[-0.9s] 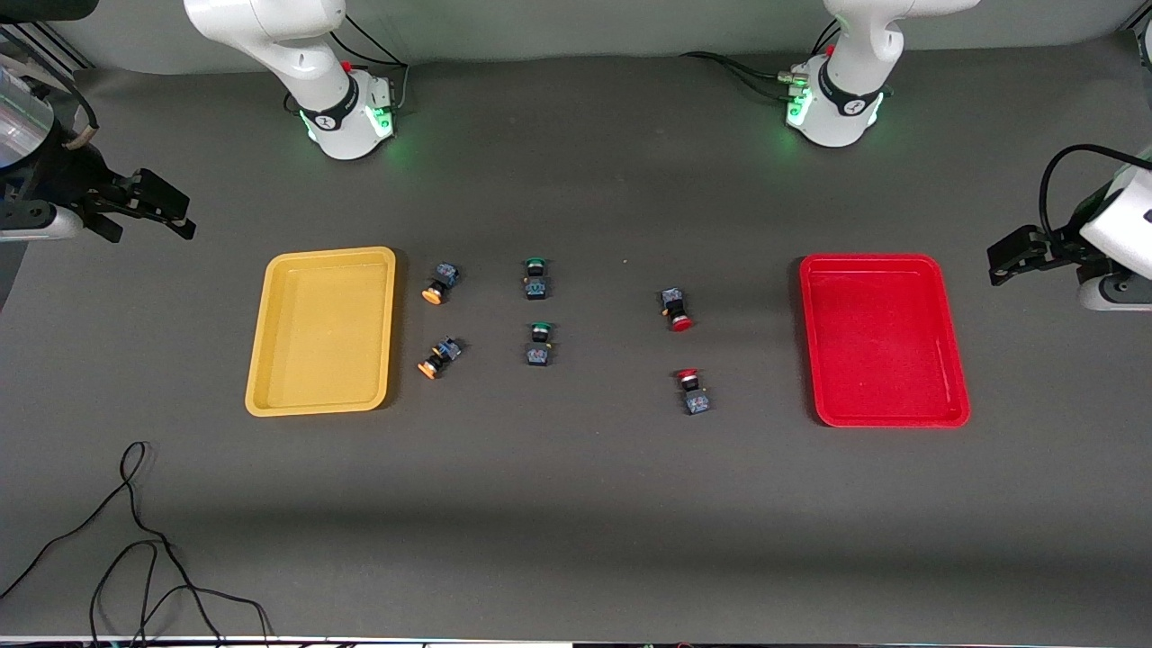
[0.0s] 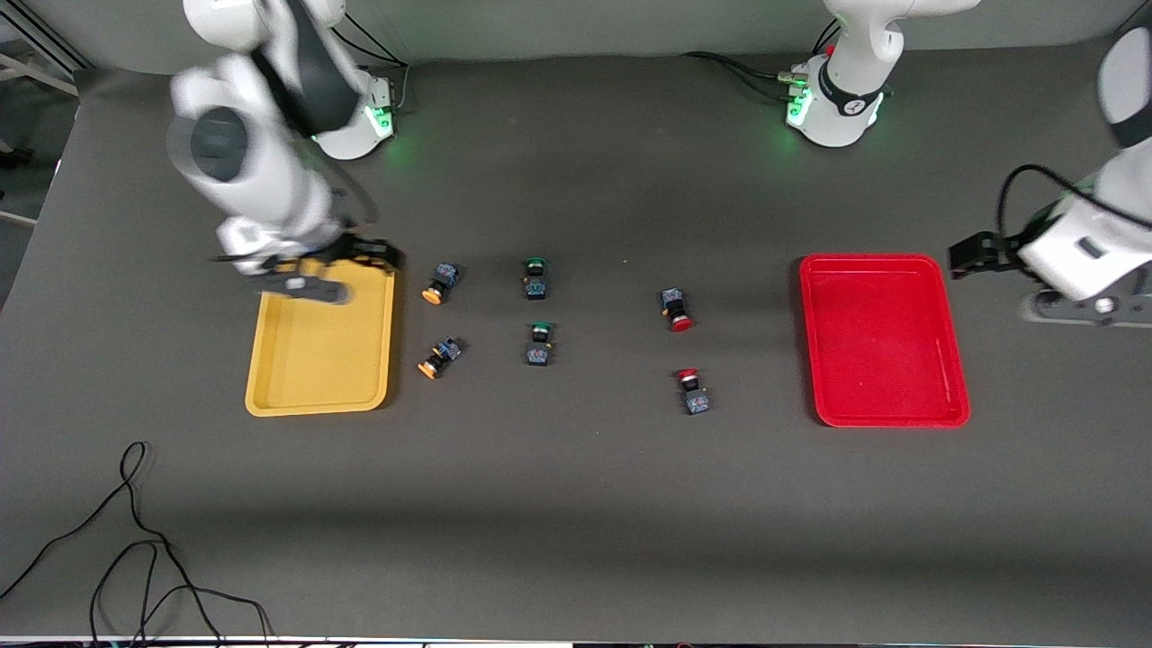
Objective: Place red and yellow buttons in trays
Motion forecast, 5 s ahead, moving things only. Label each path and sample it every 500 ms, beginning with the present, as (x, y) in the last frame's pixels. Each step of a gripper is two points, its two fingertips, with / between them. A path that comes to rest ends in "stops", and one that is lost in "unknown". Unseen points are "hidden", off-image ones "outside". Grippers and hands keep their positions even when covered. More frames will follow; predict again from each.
yellow push button: (439, 283) (440, 283) (441, 284) (425, 286) (356, 287) (316, 294) (328, 299) (328, 299) hidden hidden (328, 299)
yellow push button: (439, 358) (439, 358) (439, 358) (439, 358) (439, 358) (439, 358) (439, 358) (439, 358) (438, 358) (436, 358) (339, 355)
red push button: (675, 308) hidden hidden hidden hidden hidden (813, 279) (863, 295) (845, 292) (841, 300) hidden
robot's left gripper: (960, 272)/(1036, 274) (762, 286)/(825, 286) (658, 294)/(707, 291) (657, 316)/(702, 311) (662, 320)/(691, 316) (689, 309)/(706, 305) (835, 296)/(856, 295) (850, 311)/(867, 311) (836, 304)/(859, 304) (824, 304)/(879, 304) (707, 344)/(764, 336)
robot's right gripper: (329, 262)/(384, 271) (406, 262)/(450, 275) (426, 271)/(461, 284) (433, 282)/(452, 289) (337, 282)/(356, 292) (313, 287)/(329, 297) (306, 295)/(338, 315) (375, 325)/(412, 353) (421, 341)/(453, 368) (432, 353)/(443, 363) (329, 350)/(342, 359)

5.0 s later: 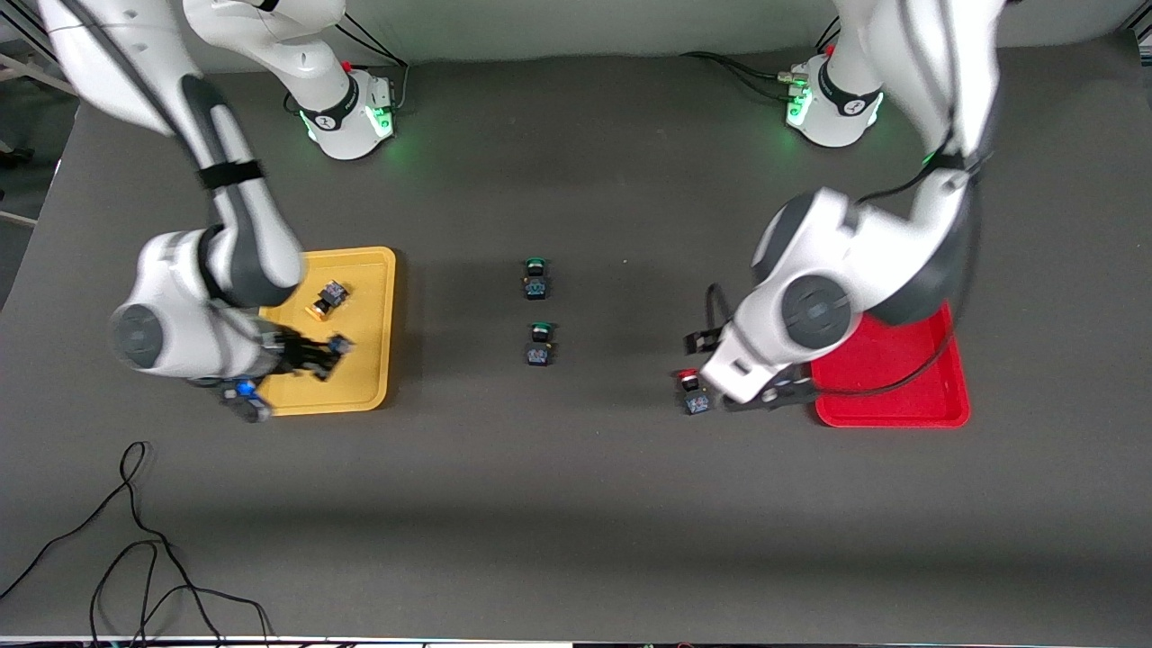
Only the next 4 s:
red push button: (693, 391) (693, 391) (685, 395) (726, 360) (826, 336) (875, 335) (884, 341) stops
robot's left gripper: (701, 349)/(757, 341) (674, 395)/(721, 386) (684, 398)/(703, 394) (713, 372)/(735, 368) (826, 327)/(850, 325) (872, 335)/(894, 336) (875, 343)/(906, 344) (891, 306)/(949, 308) (931, 242)/(1004, 241)
robot's right gripper: (322, 350)/(335, 359) (322, 351)/(338, 363) (261, 348)/(298, 373) (159, 295)/(215, 306) (120, 252)/(184, 253) stops

